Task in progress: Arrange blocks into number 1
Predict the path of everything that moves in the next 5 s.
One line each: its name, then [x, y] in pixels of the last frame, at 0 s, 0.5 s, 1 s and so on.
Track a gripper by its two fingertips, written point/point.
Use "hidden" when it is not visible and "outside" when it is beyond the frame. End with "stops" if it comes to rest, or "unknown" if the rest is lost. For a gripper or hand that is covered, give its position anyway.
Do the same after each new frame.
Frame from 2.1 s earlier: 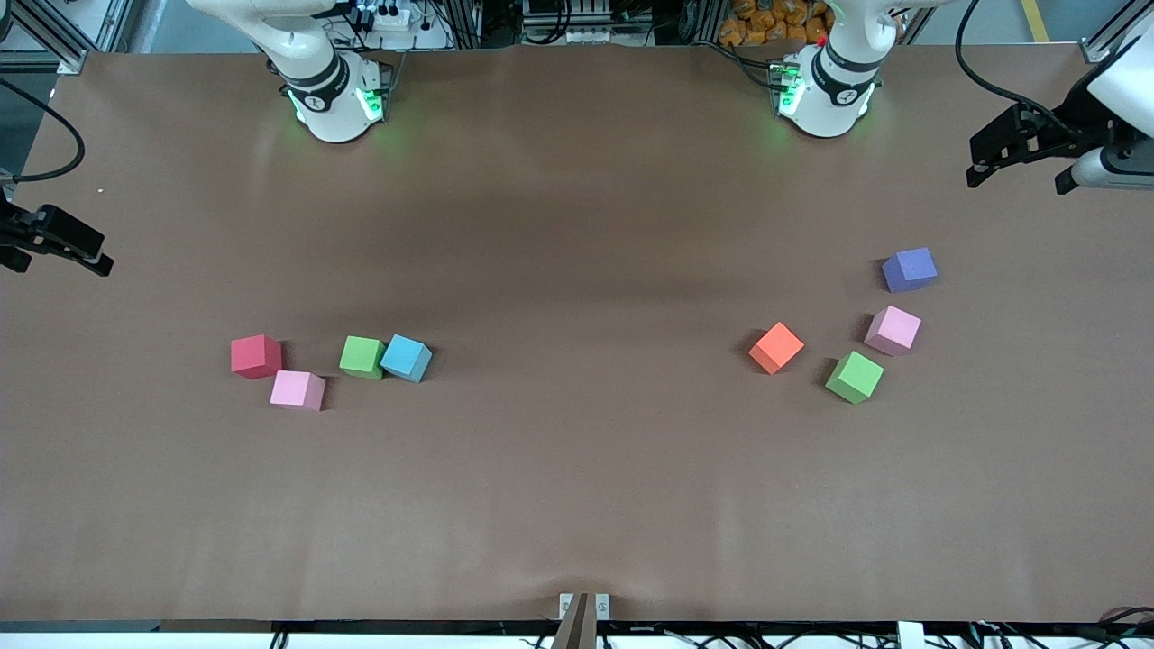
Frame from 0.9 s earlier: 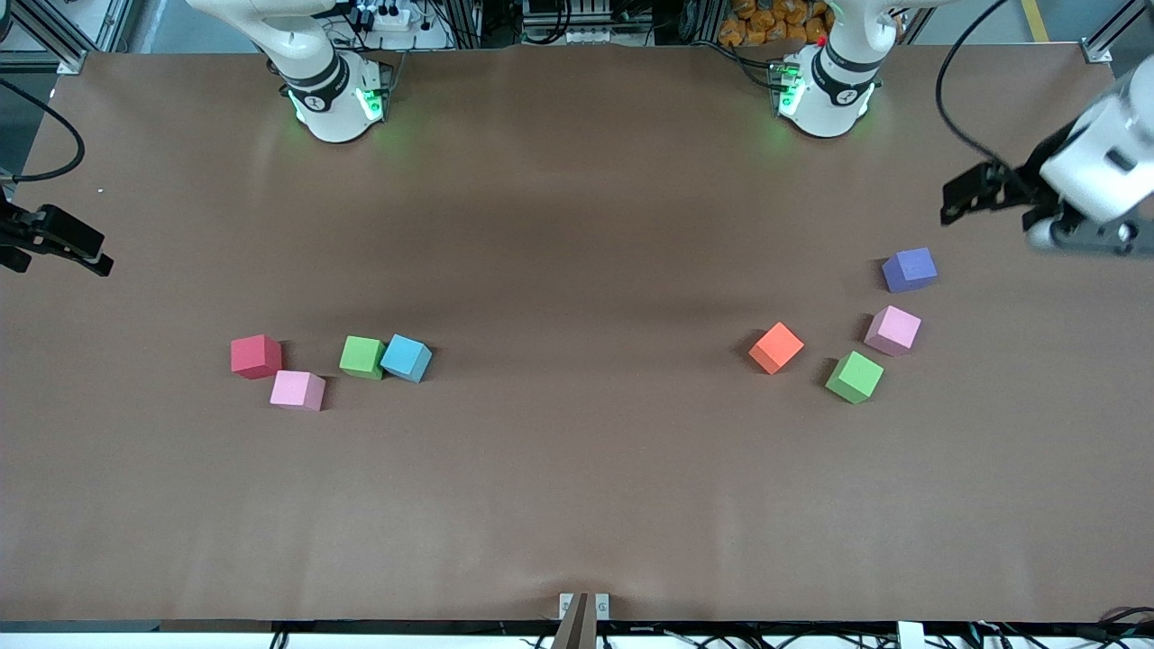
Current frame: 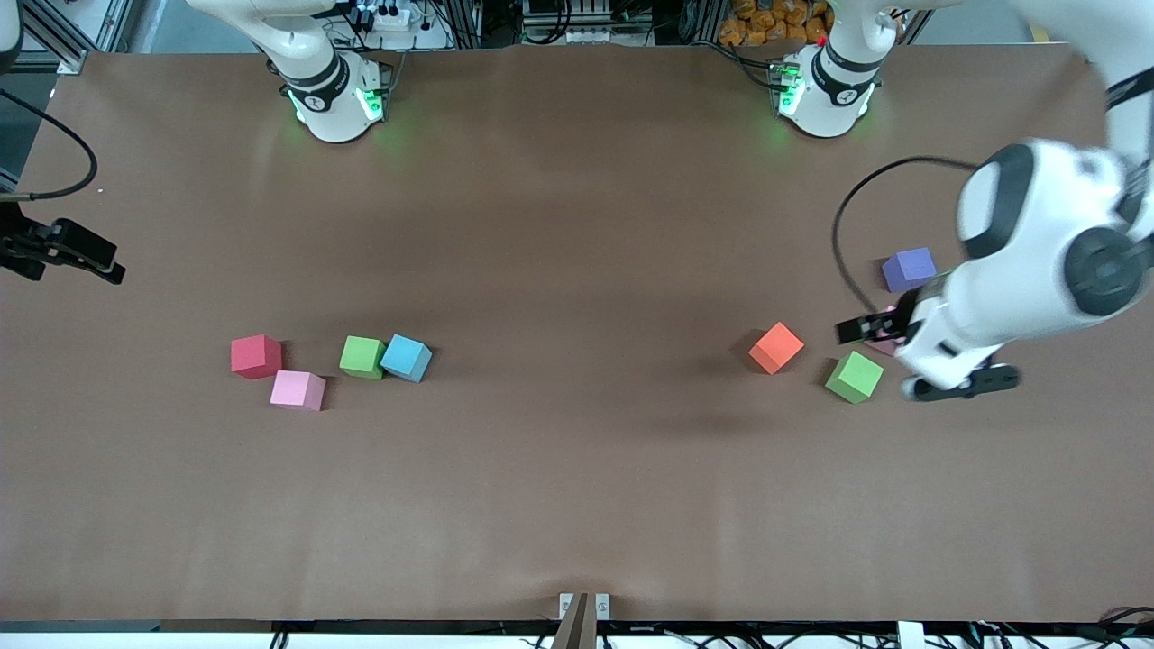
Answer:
orange block: [775, 348] [775, 348] [775, 348] [775, 348] [775, 348] [775, 348] [755, 342] [694, 315] [625, 265] [570, 208] [554, 180]
robot's left gripper: [847, 336]/[906, 327] [800, 350]/[851, 332] [760, 345]/[801, 319] [761, 356]/[795, 323] [758, 360]/[790, 327] [760, 357]/[784, 333] [751, 355]/[774, 334] [675, 314]/[703, 299] [605, 256]/[635, 245] [549, 200]/[578, 197] [537, 173]/[565, 172]
robot's right gripper: [45, 273]/[118, 277] [61, 282]/[134, 284] [93, 300]/[162, 301] [138, 336]/[199, 339] [174, 377]/[230, 381] [222, 389]/[273, 394] [244, 386]/[292, 391] [259, 386]/[305, 391] [270, 386]/[315, 392] [285, 386]/[315, 390] [279, 397]/[308, 401]

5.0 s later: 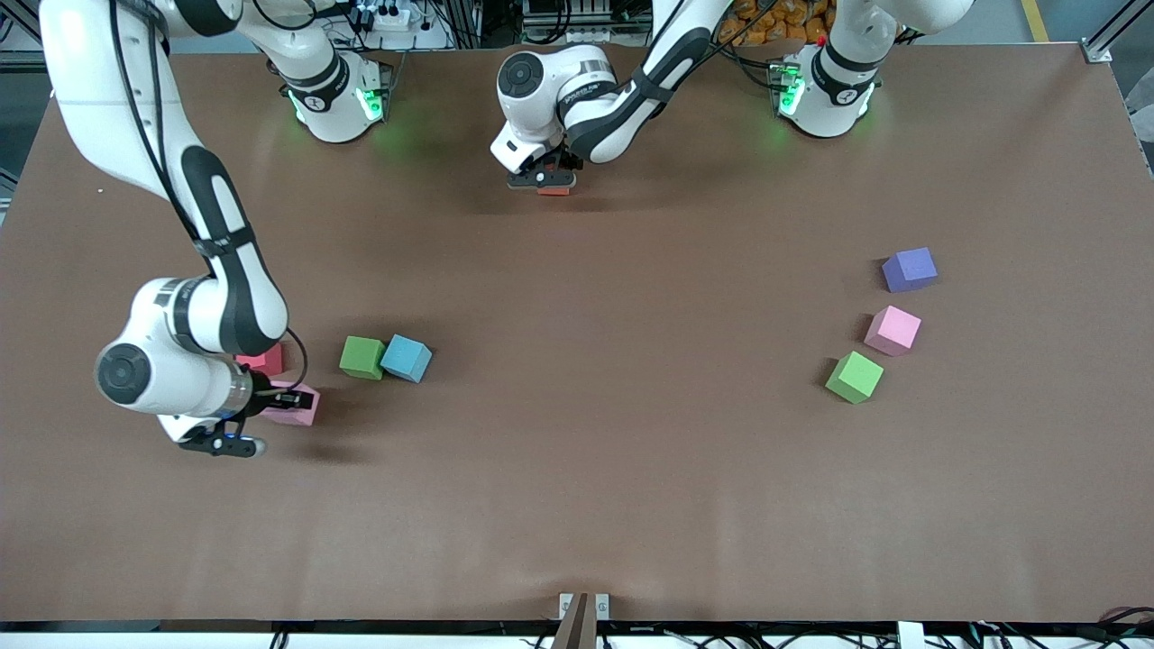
pink block: [292, 404] [264, 410] [343, 373] [422, 336] [490, 286] [533, 237] [548, 214] [551, 205] [553, 198] stops
robot's left gripper: [538, 172]/[566, 172] [533, 167]/[570, 166] [528, 167]/[572, 164] [578, 248]/[626, 232] [702, 340]/[742, 308] [794, 385]/[830, 350] [840, 400]/[874, 364] [832, 396]/[866, 362] [839, 394]/[872, 359] stops
robot's right gripper: [277, 399]/[307, 402] [249, 403]/[283, 406] [311, 374]/[344, 379] [397, 332]/[429, 338] [479, 273]/[510, 275] [524, 231]/[554, 230] [528, 215]/[556, 214] [538, 200]/[566, 198] [539, 196]/[566, 193] [538, 192]/[570, 189] [532, 191]/[574, 188]

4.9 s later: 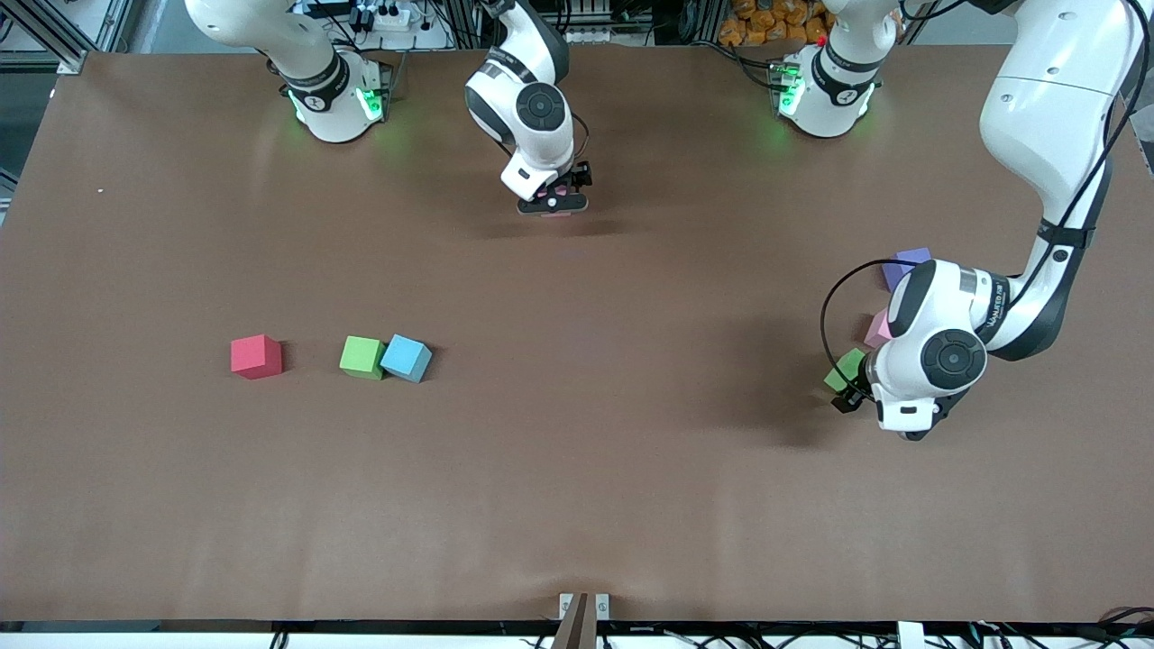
green block: [853, 375] [853, 375] [853, 375] [853, 375] [853, 377] [843, 380] [761, 371] hidden [624, 300] [573, 265] [562, 246]
robot's left gripper: [843, 396]/[876, 361] [851, 395]/[883, 359] [844, 393]/[876, 358] [835, 395]/[865, 360] [833, 391]/[859, 361] [830, 393]/[852, 369] [735, 374]/[762, 356] [664, 342]/[691, 325] [606, 303]/[636, 291] [553, 263]/[583, 257] [543, 245]/[571, 241]
robot's right gripper: [532, 191]/[574, 188] [524, 205]/[569, 208] [447, 258]/[494, 268] [313, 333]/[363, 339] [209, 341]/[266, 339] [130, 319]/[196, 316] [74, 298]/[145, 299] [92, 314]/[157, 317] [120, 351]/[181, 352] [150, 376]/[205, 376] [180, 398]/[232, 388]

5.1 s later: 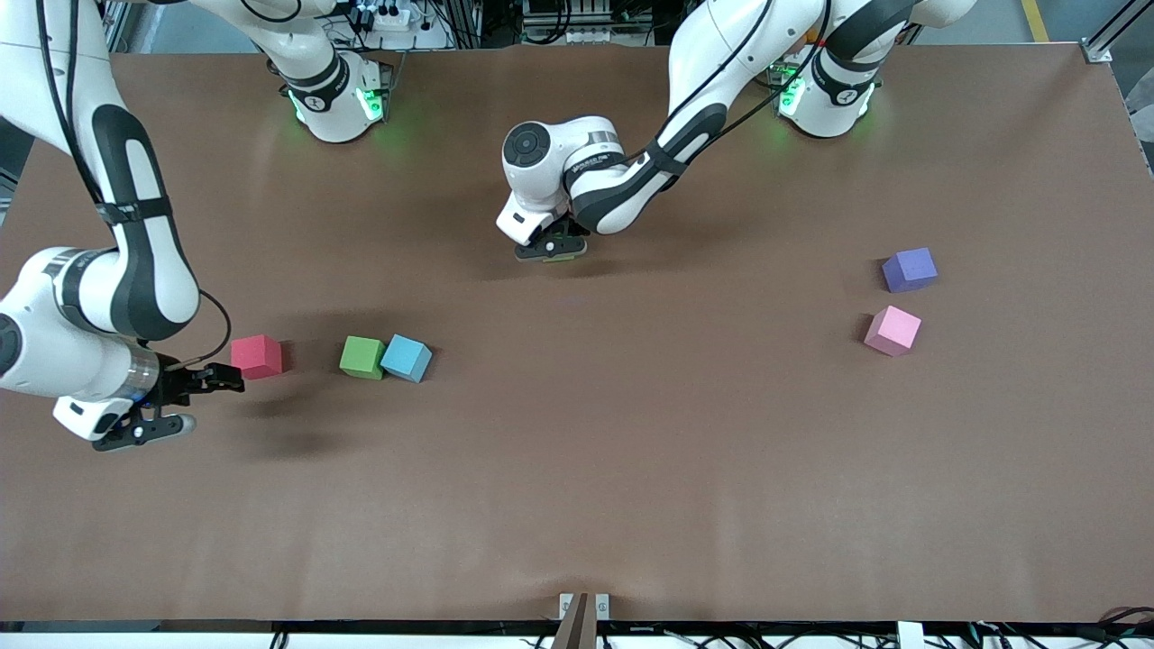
red block: [256, 357] [256, 357] [256, 357] [256, 357] [256, 357] [255, 358] [254, 359] [249, 363] [233, 371] [280, 367] [392, 348]
robot's left gripper: [541, 244]/[570, 240] [539, 234]/[567, 230] [542, 233]/[570, 230] [535, 224]/[576, 220] [543, 244]/[588, 235] [632, 330]/[678, 306] [770, 395]/[804, 356] [839, 401]/[878, 370] [871, 384]/[921, 367] [838, 362]/[891, 358] [863, 368]/[916, 363]
robot's right gripper: [188, 399]/[238, 387] [213, 383]/[260, 368] [215, 376]/[260, 362] [217, 373]/[261, 360] [226, 369]/[270, 358] [232, 367]/[274, 356] [235, 360]/[268, 353] [233, 362]/[263, 356] [213, 373]/[244, 369] [237, 372]/[274, 371] [379, 344]/[415, 347]

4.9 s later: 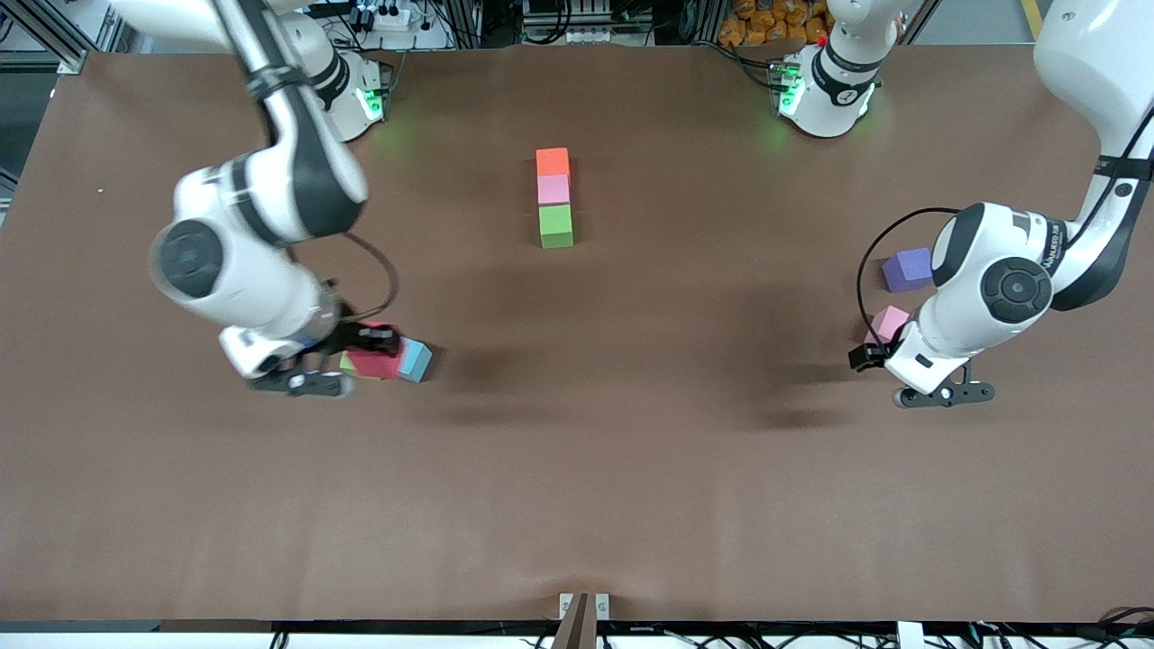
red block: [375, 353] [504, 315] [548, 265] [561, 249] [558, 255] stops
pink block: [893, 330] [893, 330] [893, 330] [893, 330] [893, 330] [893, 330] [893, 330] [891, 331] [887, 333] [865, 347] [843, 361]
robot's left gripper: [860, 368]/[913, 363] [894, 365]/[948, 364] [903, 353]/[955, 360] [891, 328]/[941, 341] [881, 311]/[926, 338] [878, 309]/[922, 335] [876, 311]/[921, 335] [873, 317]/[916, 339] [874, 322]/[905, 337] [877, 331]/[907, 341] [833, 354]/[865, 358]
robot's right gripper: [359, 348]/[395, 351] [490, 301]/[524, 304] [536, 256]/[569, 257] [551, 242]/[581, 242] [547, 247]/[577, 249] [540, 252]/[570, 254] [533, 250]/[577, 253] [521, 257]/[567, 262] [421, 297]/[473, 299] [272, 315]/[331, 314] [182, 314]/[249, 311]

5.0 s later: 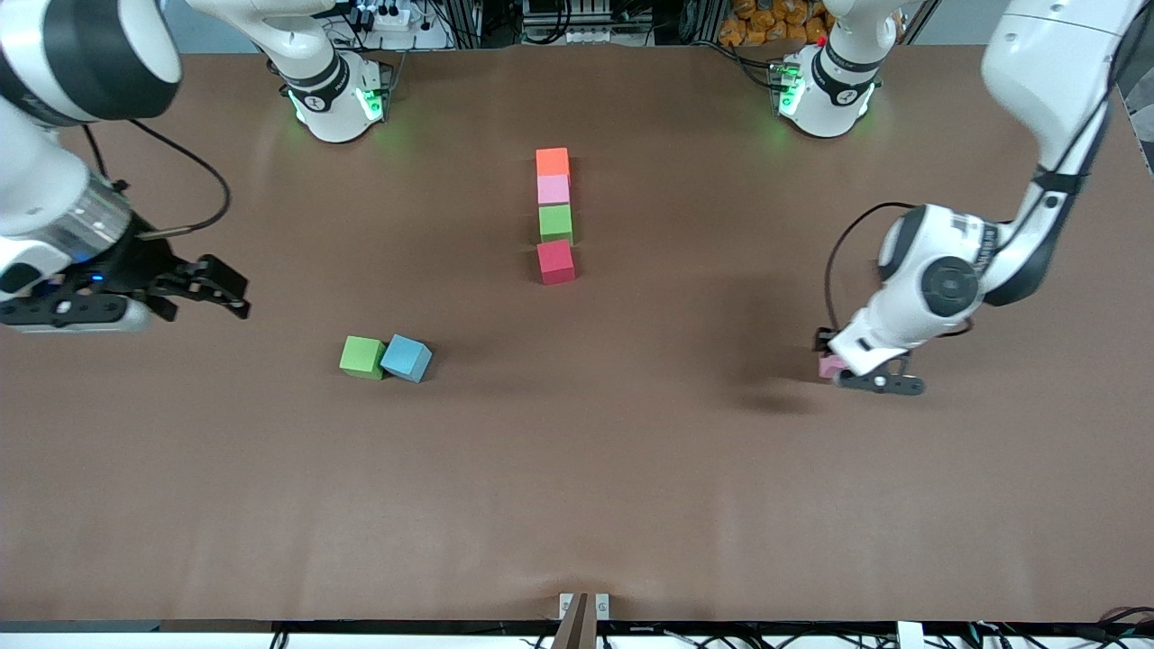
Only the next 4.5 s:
pink block: [842, 362] [761, 349] [679, 335] [610, 321] [586, 310] [574, 302] [569, 298] [566, 294] [563, 288] [561, 281]
robot's left gripper: [827, 354]/[859, 358] [732, 361]/[763, 359] [622, 342]/[651, 337] [572, 316]/[601, 311] [552, 308]/[581, 304] [547, 301]/[575, 297] [544, 296]/[572, 293] [543, 290]/[571, 287] [543, 284]/[571, 281] [539, 271]/[578, 267]
robot's right gripper: [177, 314]/[244, 312] [84, 317]/[158, 315] [56, 304]/[131, 305] [48, 297]/[124, 298] [49, 288]/[125, 289] [56, 286]/[131, 287] [50, 279]/[126, 280] stops

